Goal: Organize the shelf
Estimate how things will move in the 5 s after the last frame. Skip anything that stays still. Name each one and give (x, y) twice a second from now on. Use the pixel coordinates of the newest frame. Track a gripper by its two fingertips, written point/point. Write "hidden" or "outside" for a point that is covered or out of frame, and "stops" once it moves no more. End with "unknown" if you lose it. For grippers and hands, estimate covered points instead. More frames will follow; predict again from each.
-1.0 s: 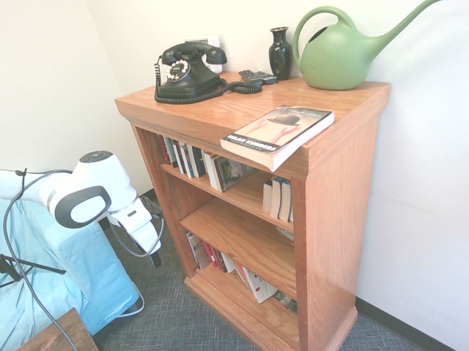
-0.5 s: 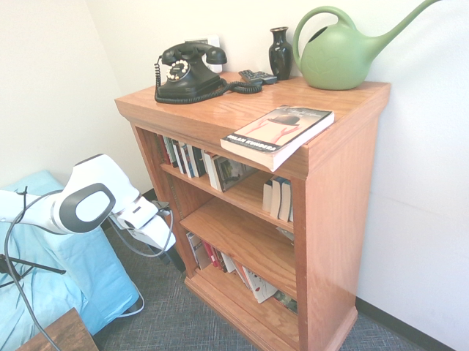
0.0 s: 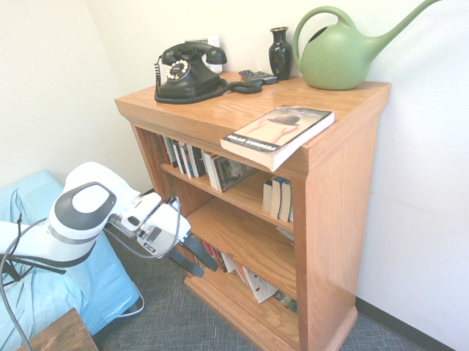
paperback book with bowler hat cover: (278, 133) (278, 133) (278, 133) (278, 133) (278, 133) (279, 132) (277, 129) (261, 130) (219, 172) (192, 208) (201, 202)
gripper: (217, 261)/(205, 269) (231, 168)/(232, 202) (229, 127)/(238, 165) (262, 121)/(266, 157) (265, 113)/(270, 149) (267, 122)/(270, 143) (268, 124)/(270, 144) (250, 124)/(250, 128) (199, 181)/(199, 183) (181, 214)/(180, 215) (193, 207)/(191, 208)

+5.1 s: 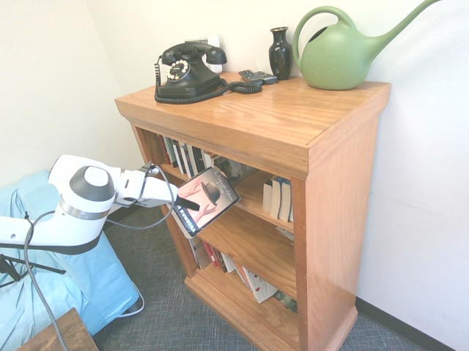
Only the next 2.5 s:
paperback book with bowler hat cover: (203, 201) (210, 189) (219, 184) (228, 178) stops
gripper: (195, 206)/(193, 206) (201, 196)/(200, 196) (211, 189)/(210, 189) (222, 181)/(220, 181) (221, 182)/(220, 182) (219, 178)/(214, 177)

